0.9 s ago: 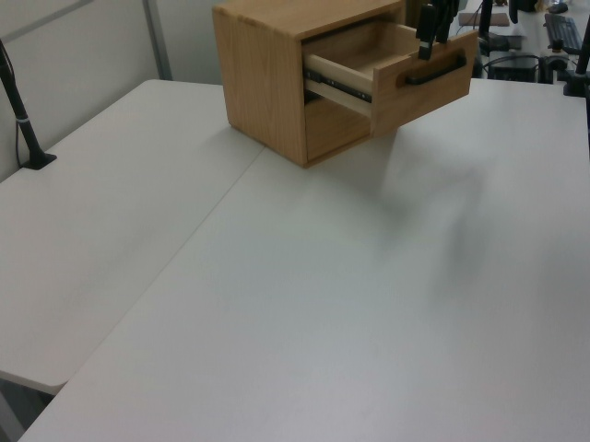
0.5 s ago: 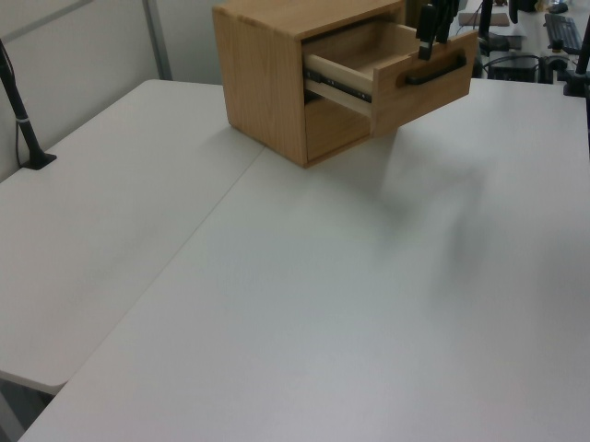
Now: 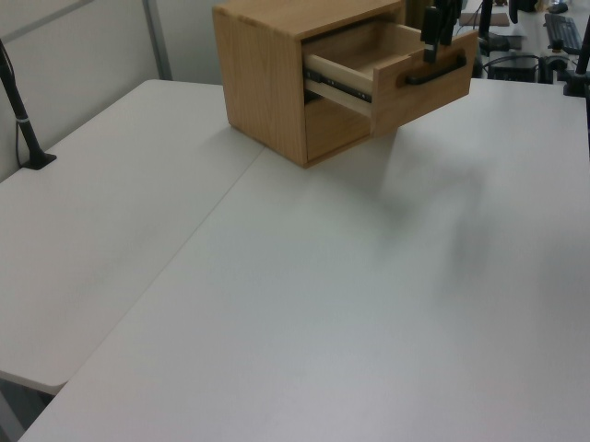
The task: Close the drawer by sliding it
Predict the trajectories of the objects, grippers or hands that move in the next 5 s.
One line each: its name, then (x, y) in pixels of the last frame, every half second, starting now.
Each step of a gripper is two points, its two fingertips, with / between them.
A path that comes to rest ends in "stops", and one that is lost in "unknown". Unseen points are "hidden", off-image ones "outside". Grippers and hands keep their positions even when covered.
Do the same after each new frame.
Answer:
wooden drawer with black handle: (389, 72) (389, 72) (386, 71) (378, 67) (364, 62) (360, 60) (352, 57) (341, 53) (336, 50) stops
gripper: (444, 45)/(429, 61) (456, 47)/(446, 64) (461, 73)/(456, 76) (440, 67)/(440, 67) (411, 53)/(410, 53) (406, 51)/(406, 51) (395, 47)/(394, 47) (378, 41)/(378, 41) (367, 37)/(367, 37) (375, 35)/(374, 35) (402, 31)/(402, 31)

